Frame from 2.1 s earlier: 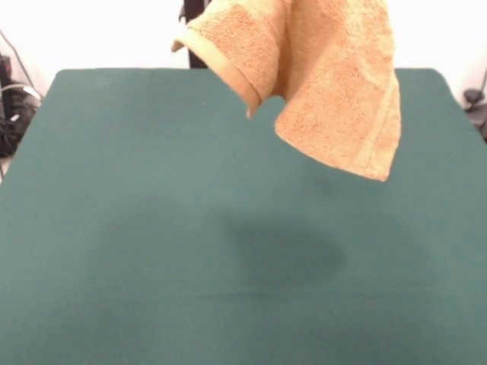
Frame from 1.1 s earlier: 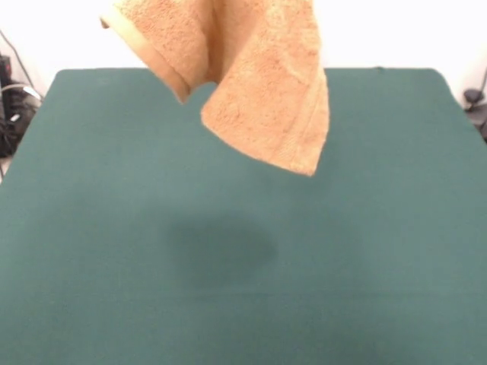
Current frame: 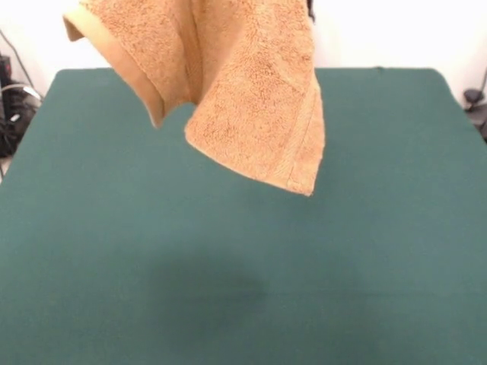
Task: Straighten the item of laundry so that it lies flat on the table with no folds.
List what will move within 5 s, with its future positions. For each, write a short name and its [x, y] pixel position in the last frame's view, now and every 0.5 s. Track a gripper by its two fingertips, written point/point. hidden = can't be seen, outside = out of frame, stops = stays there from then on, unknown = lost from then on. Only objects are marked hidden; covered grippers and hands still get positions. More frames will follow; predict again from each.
orange towel: [215, 68] [196, 90] [199, 120] [204, 184] [221, 243] [224, 255] stops
robot gripper: outside outside [146, 27]/[174, 36] [145, 48]/[199, 64] [142, 43]/[203, 60] [139, 36]/[201, 53] [136, 62]/[199, 79] [151, 167]/[208, 183] [184, 235]/[233, 247] [196, 254]/[244, 265] [178, 239]/[225, 249]

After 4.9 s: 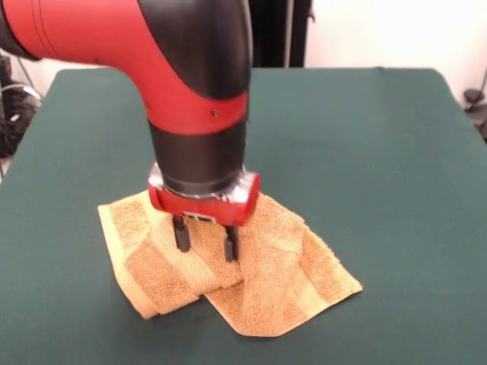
robot gripper: [184, 251]/[231, 261] [153, 191]/[199, 201] [147, 198]/[193, 206] [158, 214]/[202, 222] [169, 224]/[213, 230] [166, 226]/[210, 232] [164, 227]/[208, 233] [166, 234]/[209, 241] [161, 236]/[204, 241] [136, 202]/[179, 205] [120, 161]/[163, 164]

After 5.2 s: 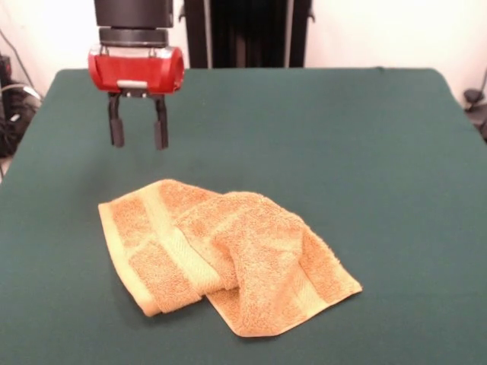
orange towel: [225, 255] [226, 256] [224, 259] [221, 267] [220, 284] [219, 315] [220, 328] [227, 305] [249, 257] [272, 206] [261, 169]
robot gripper: [118, 146]/[161, 149] [166, 180]/[210, 180] [206, 231]/[249, 230] [201, 252]/[244, 251] [200, 269]/[245, 268] [207, 303]/[235, 304] [213, 312]/[231, 315] [222, 264]/[241, 266] [240, 182]/[260, 183] [253, 122]/[272, 124] [244, 87]/[264, 88]

